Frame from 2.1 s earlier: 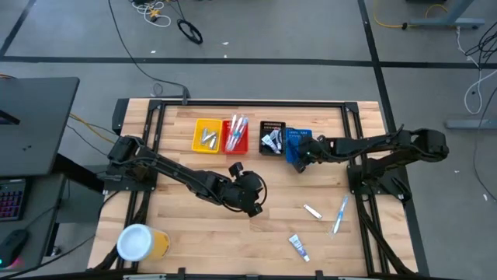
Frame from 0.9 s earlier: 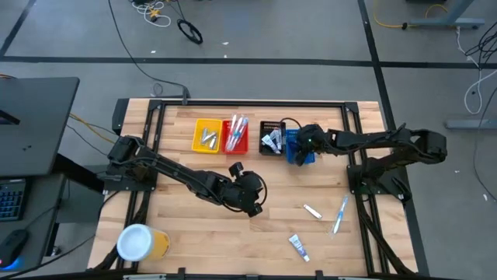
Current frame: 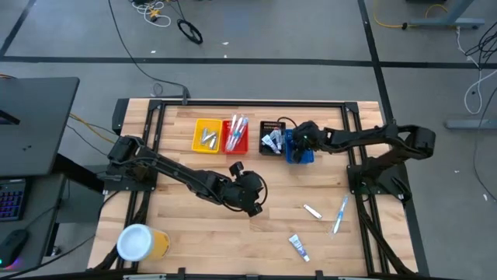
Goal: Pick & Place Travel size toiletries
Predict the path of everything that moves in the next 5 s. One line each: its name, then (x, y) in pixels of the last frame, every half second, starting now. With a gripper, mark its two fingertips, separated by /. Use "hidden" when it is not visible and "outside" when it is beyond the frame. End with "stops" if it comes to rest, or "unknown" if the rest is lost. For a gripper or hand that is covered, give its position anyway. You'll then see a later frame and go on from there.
silver nail clipper: (313, 212) (313, 212) (313, 212) (313, 212) (313, 212) (313, 212) (313, 212) (313, 212) (313, 212) (307, 207) (296, 198)
robot's left gripper: (260, 181)/(263, 187) (260, 181)/(263, 187) (260, 180)/(263, 186) (260, 180)/(263, 186) (260, 180)/(263, 186) (259, 182)/(261, 188) (259, 185)/(260, 191) (259, 186)/(260, 193) (259, 187)/(260, 194) (254, 192)/(255, 198) (263, 193)/(264, 200)
robot's right gripper: (289, 144)/(293, 138) (288, 141)/(289, 139) (289, 139)/(290, 138) (297, 145)/(299, 143) (295, 143)/(298, 140) (294, 167)/(296, 162) (309, 206)/(310, 201) (318, 213)/(319, 208) (316, 216)/(318, 211) (317, 214)/(318, 211) (298, 202)/(299, 199)

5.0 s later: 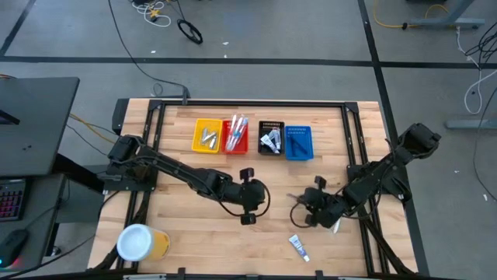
silver nail clipper: (296, 198) (280, 193) (272, 190) (269, 188) (269, 187) hidden hidden hidden hidden hidden (207, 136)
robot's left gripper: (263, 193)/(264, 200) (266, 188)/(266, 194) (267, 185)/(268, 192) (268, 187)/(269, 188) (264, 186)/(264, 187) (233, 158)/(234, 160) (209, 133)/(211, 135) (207, 129)/(210, 133) (211, 133)/(216, 138) (249, 160)/(251, 167) (251, 170)/(253, 176)
robot's right gripper: (298, 202)/(299, 199) (277, 195)/(278, 192) (274, 195)/(274, 192) (271, 189)/(271, 186) (273, 190)/(275, 182) (281, 185)/(285, 177) (281, 185)/(285, 177) (281, 185)/(285, 177) (281, 188)/(284, 180) (281, 193)/(284, 184) (284, 234)/(285, 225)

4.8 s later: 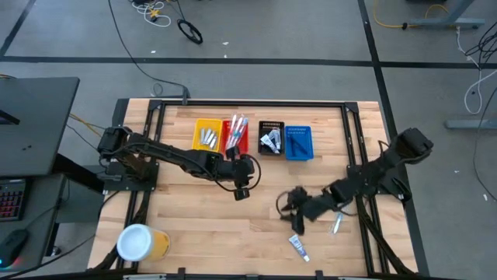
small toothpaste tube: (299, 247) (299, 247) hidden hidden hidden hidden hidden hidden hidden (286, 207) (281, 190)
robot's left gripper: (251, 170)/(253, 176) (251, 170)/(253, 176) (252, 170)/(253, 176) (251, 170)/(253, 176) (251, 170)/(252, 176) (251, 169)/(252, 176) (252, 169)/(253, 176) (252, 169)/(253, 176) (252, 169)/(253, 176) (252, 169)/(253, 176) (236, 151)/(240, 157)
robot's right gripper: (281, 217)/(282, 209) (301, 244)/(303, 235) (304, 253)/(307, 245) (295, 252)/(300, 245) (298, 252)/(302, 244) (290, 231)/(293, 223) (297, 239)/(300, 230) (295, 239)/(301, 231) (295, 235)/(300, 229) (294, 229)/(296, 225) (283, 174)/(286, 171)

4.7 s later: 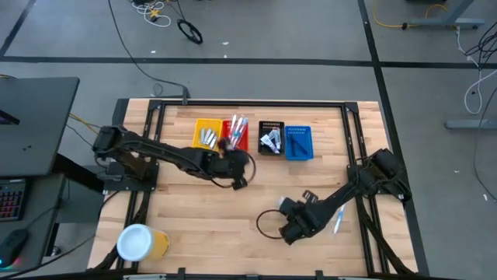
small toothpaste tube: (286, 207) (277, 179) (269, 151) (264, 134) hidden (266, 137) stops
wrapped blue and white toothbrush: (339, 215) (339, 215) (339, 215) (339, 215) (339, 215) (339, 215) (339, 215) (340, 215) (338, 214) (321, 208) (304, 202)
robot's left gripper: (247, 159)/(249, 166) (236, 154)/(240, 160) (236, 155)/(240, 162) (236, 155)/(240, 162) (237, 155)/(240, 161) (236, 152)/(239, 159) (236, 151)/(239, 158) (236, 151)/(239, 158) (236, 151)/(239, 158) (236, 151)/(239, 158) (239, 158)/(242, 165)
robot's right gripper: (292, 216)/(294, 212) (281, 152)/(284, 149) (278, 141)/(280, 138) (266, 138)/(270, 133) (265, 141)/(268, 136) (303, 175)/(307, 171) (328, 214)/(334, 211) (331, 224)/(338, 223) (337, 222)/(343, 222) (336, 220)/(339, 220) (307, 211)/(309, 209)

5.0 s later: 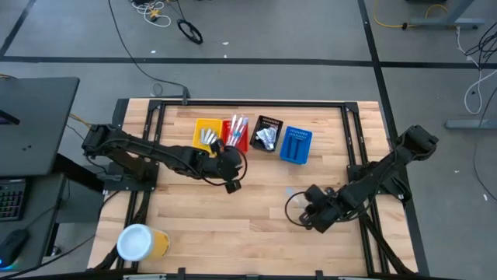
wrapped blue and white toothbrush: (304, 202) (296, 204) (289, 206) (281, 205) (271, 201) (262, 198) (257, 195) (254, 192) (252, 190) (243, 160) (235, 131)
robot's left gripper: (239, 158)/(242, 165) (244, 180)/(246, 187) (244, 179)/(246, 185) (244, 178)/(246, 184) (248, 184)/(248, 191) (254, 191)/(253, 198) (256, 190)/(255, 197) (256, 190)/(255, 194) (252, 184)/(252, 188) (241, 152)/(242, 155) (231, 123)/(233, 126)
robot's right gripper: (307, 211)/(309, 209) (292, 202)/(293, 200) (287, 206)/(288, 201) (285, 209)/(285, 202) (281, 205)/(281, 204) (267, 201)/(267, 200) (258, 195)/(259, 194) (258, 194)/(258, 192) (267, 192)/(268, 188) (276, 192)/(277, 187) (275, 192)/(276, 188)

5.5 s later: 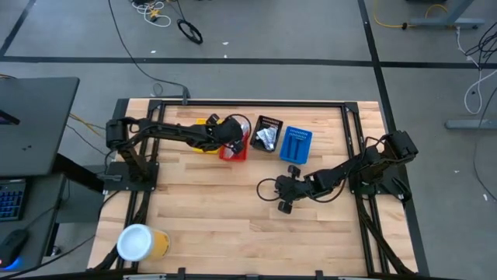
robot's left gripper: (232, 127)/(235, 130) (234, 127)/(234, 127) (229, 132)/(229, 132) (225, 139)/(225, 139) (231, 147)/(231, 147) (226, 136)/(226, 136) (212, 147)/(212, 148) (201, 146)/(201, 147) stops
robot's right gripper: (275, 192)/(276, 188) (274, 190)/(275, 186) (274, 190)/(275, 186) (274, 190)/(275, 186) (274, 190)/(275, 186) (268, 187)/(268, 183) (294, 175)/(294, 175) (306, 173)/(306, 173) (314, 174)/(314, 173) (314, 175)/(314, 175) (316, 182)/(316, 182)

